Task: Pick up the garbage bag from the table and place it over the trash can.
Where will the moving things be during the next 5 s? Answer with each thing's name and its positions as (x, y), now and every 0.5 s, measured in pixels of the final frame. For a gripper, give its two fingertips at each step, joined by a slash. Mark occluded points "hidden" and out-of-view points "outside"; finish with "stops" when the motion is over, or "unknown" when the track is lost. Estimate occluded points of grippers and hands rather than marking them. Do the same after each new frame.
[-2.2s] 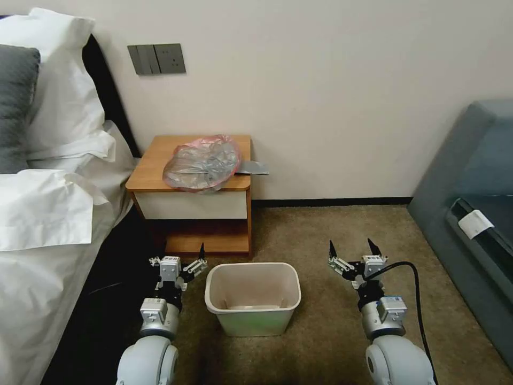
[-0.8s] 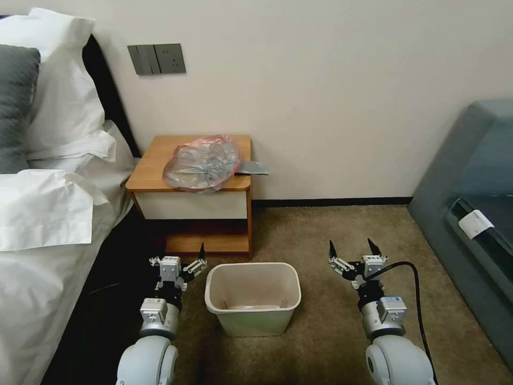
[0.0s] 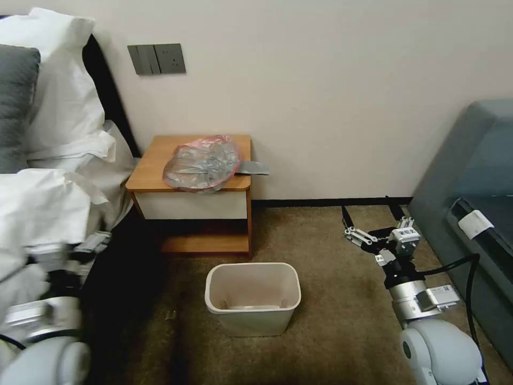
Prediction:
gray garbage bag with red rim: (207, 164) (207, 164) (207, 164) (207, 164) (207, 164) (207, 164) (208, 166) (209, 169) (209, 232) (215, 283) (212, 295)
robot's left gripper: (30, 216)/(88, 208) (24, 213)/(83, 204) (128, 223)/(165, 220) (128, 232)/(168, 230) (120, 232)/(160, 228) (117, 232)/(158, 228) (113, 233)/(154, 229) (101, 232)/(143, 226) (84, 225)/(126, 215) (88, 229)/(129, 219) (94, 229)/(135, 219)
robot's right gripper: (385, 200)/(342, 208) (345, 203)/(308, 212) (319, 178)/(285, 196) (287, 163)/(268, 190) (264, 151)/(254, 179) (259, 157)/(254, 175) (257, 166)/(256, 168) (259, 167)/(259, 167) (263, 219)/(263, 219) (264, 266)/(264, 266) (273, 272)/(270, 281)

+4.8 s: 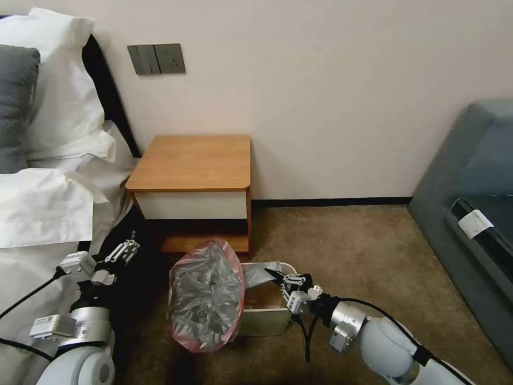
gray garbage bag with red rim: (212, 294) (215, 296) (222, 297) (222, 296) (219, 296) (220, 296) (221, 297) (217, 299) (209, 290) (197, 268) (197, 264)
pale green trash can: (253, 298) (253, 298) (253, 298) (253, 298) (253, 298) (253, 298) (252, 300) (247, 302) (239, 291) (230, 265) (231, 260)
robot's left gripper: (90, 229)/(131, 219) (99, 231)/(140, 223) (123, 226)/(162, 220) (207, 247)/(236, 249) (186, 283)/(216, 274) (185, 296)/(214, 285) (189, 303)/(214, 293) (197, 299)/(206, 295) (197, 293)/(201, 292) (178, 259)/(182, 257) (184, 249)/(190, 249)
robot's right gripper: (268, 271)/(268, 272) (287, 264)/(282, 286) (320, 225)/(307, 262) (316, 223)/(299, 259) (310, 231)/(293, 266) (310, 232)/(292, 268) (312, 233)/(293, 269) (312, 232)/(293, 267) (312, 230)/(292, 266) (280, 232)/(249, 264) (245, 245)/(215, 266)

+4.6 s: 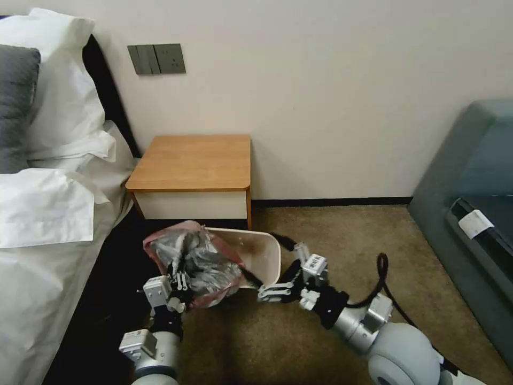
gray garbage bag with red rim: (195, 264) (197, 264) (200, 264) (205, 264) (210, 264) (215, 264) (226, 257) (218, 242) (204, 238) (189, 237) (198, 239)
pale green trash can: (228, 260) (232, 261) (237, 261) (237, 265) (236, 269) (234, 273) (233, 265) (223, 243) (208, 238) (192, 236) (201, 240)
robot's left gripper: (177, 254)/(182, 252) (187, 251)/(193, 251) (187, 252)/(192, 251) (184, 251)/(189, 251) (183, 254)/(188, 253) (181, 262)/(186, 261) (180, 253)/(185, 252) (165, 239)/(169, 238) (152, 241)/(156, 239) (129, 241)/(134, 238) (145, 242)/(150, 239)
robot's right gripper: (268, 238)/(238, 270) (246, 242)/(217, 263) (236, 247)/(218, 259) (226, 252)/(224, 254) (228, 250)/(228, 250) (260, 220)/(260, 220) (295, 225)/(295, 225) (294, 239)/(292, 241) (298, 248)/(283, 265) (282, 244)/(254, 247) (244, 258)/(220, 257)

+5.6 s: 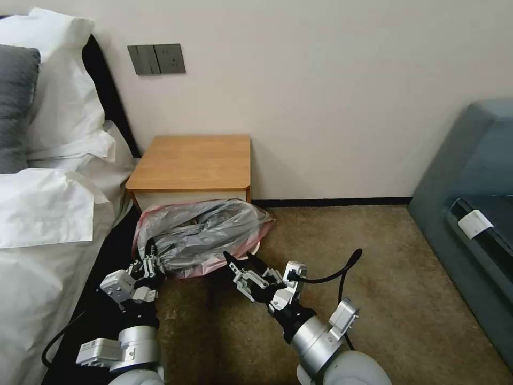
gray garbage bag with red rim: (199, 237) (202, 236) (204, 238) (202, 236) (198, 231) (217, 233) (230, 232) (206, 232) (203, 246) (217, 258) (228, 263)
pale green trash can: (203, 238) (206, 239) (208, 240) (205, 239) (199, 234) (219, 232) (231, 231) (206, 233) (204, 247) (219, 258) (230, 264)
robot's left gripper: (144, 238)/(149, 235) (147, 234)/(152, 232) (151, 238)/(156, 236) (148, 239)/(153, 236) (126, 236)/(131, 233) (174, 245)/(177, 243) (184, 246)/(188, 243) (158, 244)/(161, 241) (151, 244)/(156, 243) (177, 252)/(182, 252) (182, 253)/(187, 253)
robot's right gripper: (249, 256)/(226, 255) (250, 251)/(230, 249) (248, 245)/(238, 244) (245, 242)/(245, 242) (252, 249)/(251, 249) (259, 251)/(259, 251) (276, 258)/(276, 258) (279, 266)/(267, 275) (283, 211)/(253, 244) (241, 203)/(230, 243) (236, 208)/(227, 246)

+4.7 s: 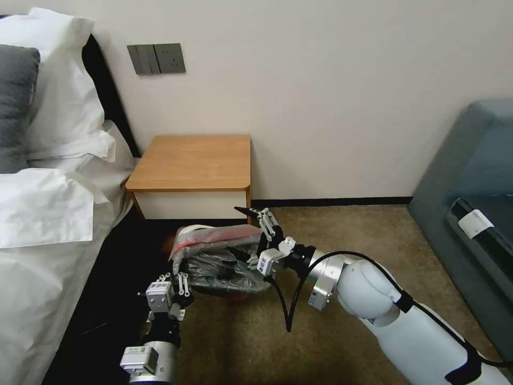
gray garbage bag with red rim: (221, 260) (232, 266) (239, 267) (245, 267) (229, 260) (201, 258) (201, 259) (208, 260) (218, 262) (221, 259) (224, 264)
pale green trash can: (223, 261) (236, 267) (243, 268) (248, 269) (232, 261) (205, 259) (205, 260) (212, 261) (221, 263) (223, 261) (225, 265)
robot's left gripper: (179, 252)/(184, 252) (189, 257)/(194, 257) (196, 263)/(201, 263) (206, 259)/(211, 260) (193, 252)/(198, 253) (148, 258)/(154, 257) (151, 258)/(156, 257) (163, 260)/(168, 260) (176, 261)/(181, 261) (180, 256)/(185, 256) (168, 262)/(173, 261)
robot's right gripper: (237, 209)/(229, 248) (235, 206)/(226, 244) (236, 194)/(225, 233) (239, 175)/(227, 212) (242, 157)/(229, 195) (252, 205)/(224, 235) (234, 247)/(227, 262) (219, 262)/(218, 262) (210, 262)/(210, 262) stops

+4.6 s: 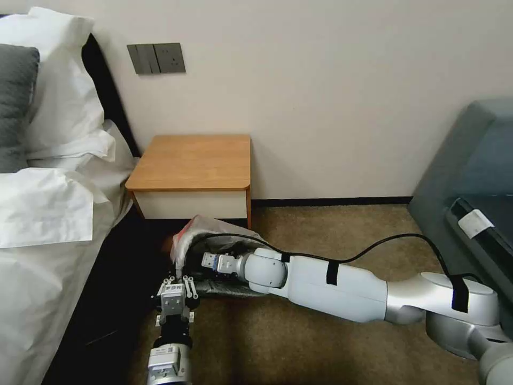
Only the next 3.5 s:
gray garbage bag with red rim: (221, 258) (224, 265) (227, 272) (242, 293) (245, 304) (244, 304) (244, 301) (244, 299)
pale green trash can: (224, 260) (225, 266) (227, 272) (242, 293) (245, 303) stops
robot's left gripper: (179, 256)/(184, 256) (165, 263)/(170, 262) (177, 277)/(181, 275) (198, 290)/(202, 288) (199, 302)/(203, 300) (189, 302)/(210, 293) (164, 289)/(200, 279) (133, 268)/(174, 262)
robot's right gripper: (206, 260)/(206, 260) (209, 265)/(208, 265) (240, 236)/(239, 239) (297, 225)/(278, 238) (302, 231)/(269, 253) (297, 232)/(266, 255) (294, 237)/(262, 259) (316, 240)/(280, 253)

